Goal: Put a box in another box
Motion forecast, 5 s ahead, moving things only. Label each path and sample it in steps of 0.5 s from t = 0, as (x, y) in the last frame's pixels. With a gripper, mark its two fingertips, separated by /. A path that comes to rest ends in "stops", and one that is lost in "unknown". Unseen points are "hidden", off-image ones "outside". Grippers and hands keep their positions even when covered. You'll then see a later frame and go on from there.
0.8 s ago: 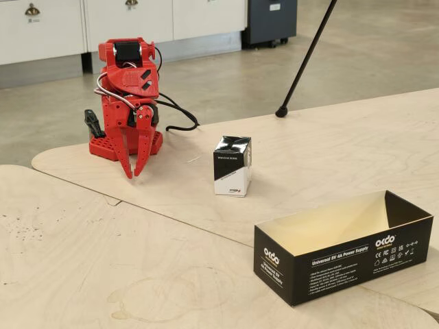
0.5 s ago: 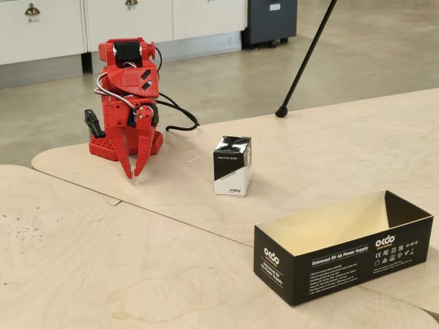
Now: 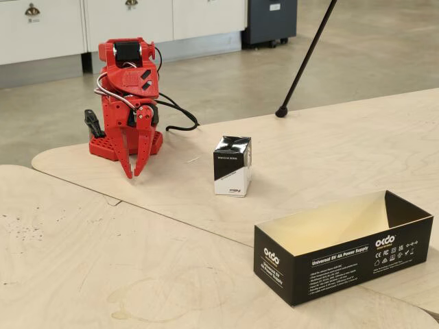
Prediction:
red robot gripper: (130, 178)/(136, 175) (130, 178)/(136, 175) (130, 178)/(136, 175) (130, 178)/(136, 175) (130, 173)/(138, 170) (131, 149)/(149, 140) (131, 124)/(161, 111) (150, 116)/(191, 104) (182, 119)/(235, 114) (197, 132)/(251, 131) (203, 151)/(247, 152)

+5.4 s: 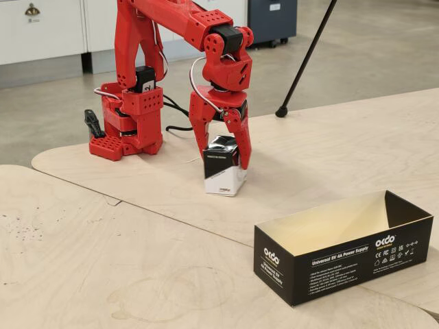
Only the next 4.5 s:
small black and white box: (225, 165) (238, 140) (284, 134) (313, 150) (327, 170) (328, 191) (329, 212) (329, 225) stops
red robot gripper: (207, 167)/(245, 169) (223, 139)/(256, 143) (267, 130)/(302, 131) (294, 146)/(331, 144) (287, 157)/(322, 154) (238, 154)/(266, 150) (189, 150)/(209, 147) (153, 157)/(165, 154) (140, 177)/(145, 174) (136, 178)/(142, 175)

